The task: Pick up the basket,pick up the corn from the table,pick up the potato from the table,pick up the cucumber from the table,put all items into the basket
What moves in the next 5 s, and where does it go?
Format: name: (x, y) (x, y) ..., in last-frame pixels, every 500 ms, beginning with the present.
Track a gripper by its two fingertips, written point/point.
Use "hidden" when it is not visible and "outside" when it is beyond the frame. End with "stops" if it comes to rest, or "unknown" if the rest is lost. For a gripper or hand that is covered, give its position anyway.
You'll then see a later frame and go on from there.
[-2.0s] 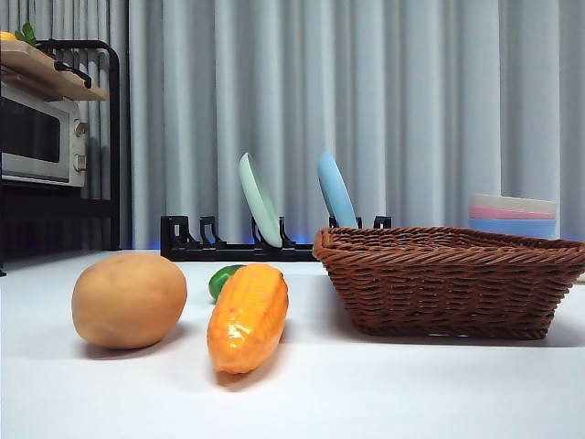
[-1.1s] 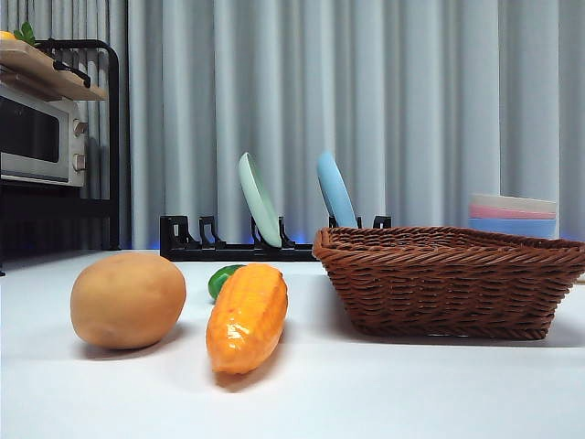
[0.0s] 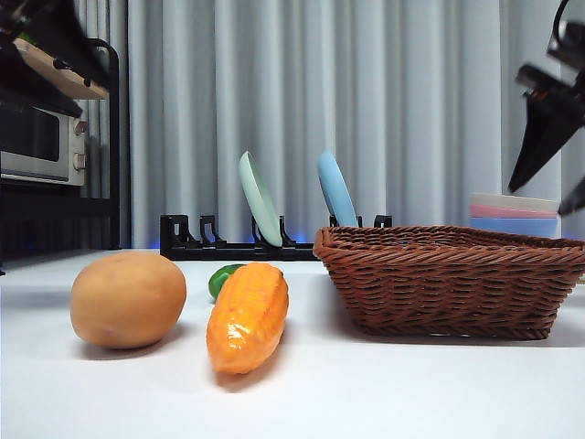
brown wicker basket: (453, 282) (454, 280) (460, 192) (459, 132) (432, 145) (384, 162) (370, 168) (388, 165) (399, 164) (397, 165) (373, 167)
tan potato: (129, 301) (129, 301) (129, 301) (129, 301) (129, 301) (129, 301) (129, 301) (129, 301) (129, 301) (125, 250) (142, 40)
green cucumber: (240, 283) (240, 283) (240, 283) (240, 283) (268, 233) (317, 145) hidden hidden hidden hidden hidden
left gripper: (81, 114)/(111, 86) (115, 139)/(162, 102) (175, 218)/(229, 195) (217, 274)/(261, 267) (246, 233)/(278, 229) (293, 145)/(327, 144) (280, 99)/(343, 79) (157, 101)/(248, 61) (82, 196)/(184, 167) (78, 268)/(192, 259) (90, 60)/(205, 45)
right gripper: (510, 190)/(559, 213) (487, 254)/(509, 263) (490, 165)/(498, 171) (492, 104)/(499, 110) (469, 112)/(476, 118) (424, 126)/(431, 132) (410, 133)/(417, 138) (424, 137)/(431, 141) (434, 138)/(441, 143) (432, 139)/(439, 143) (412, 134)/(420, 139)

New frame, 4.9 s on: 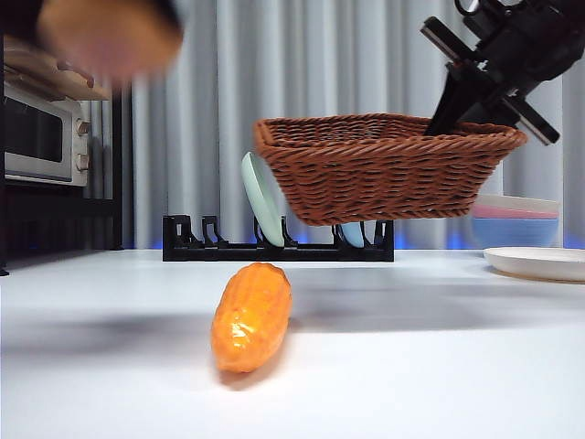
brown wicker basket: (387, 167) (324, 165) (334, 169) (394, 158) (409, 155) (410, 155) (396, 159) (329, 173) (290, 206) (285, 259) (271, 288)
orange corn cob: (248, 318) (248, 318) (248, 318) (248, 318) (248, 318) (229, 311) (196, 3) (249, 69) (284, 142) (289, 219) (286, 258)
tan potato: (111, 29) (262, 83) (273, 137) (338, 134) (354, 133) (354, 134) (339, 136) (259, 144) (219, 175) (226, 231) (218, 258)
left gripper: (53, 50)/(179, 33) (232, 98)/(304, 91) (231, 125)/(311, 114) (163, 95)/(260, 48) (205, 263)/(314, 237) (210, 316)/(282, 322) outside outside (253, 88)/(314, 69) (239, 42)/(317, 5) outside
right gripper: (423, 137)/(431, 142) (370, 123)/(379, 128) (378, 126)/(386, 132) (433, 129)/(441, 134) (447, 130)/(454, 134) (448, 131)/(455, 135) (434, 130)/(441, 135) (377, 133)/(385, 138) (345, 158)/(354, 162) (343, 212)/(365, 221) (361, 189)/(401, 206)

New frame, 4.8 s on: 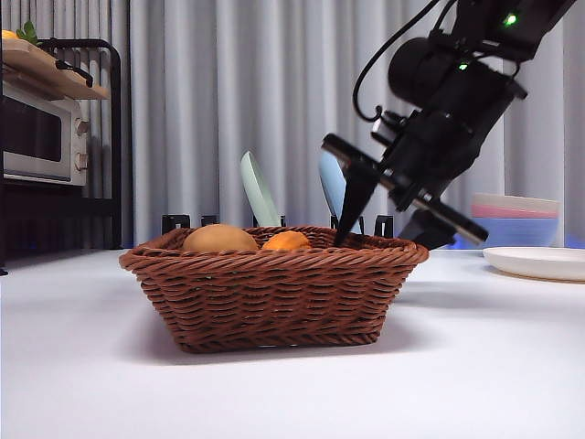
right gripper: (335, 245)/(380, 262) (406, 93)/(435, 111) (473, 34)/(482, 42) (520, 56)/(525, 62) (539, 74)/(545, 82) (540, 75)/(545, 83) (540, 75)/(546, 83) (540, 75)/(546, 83) (540, 75)/(546, 83) (541, 77)/(546, 85) outside

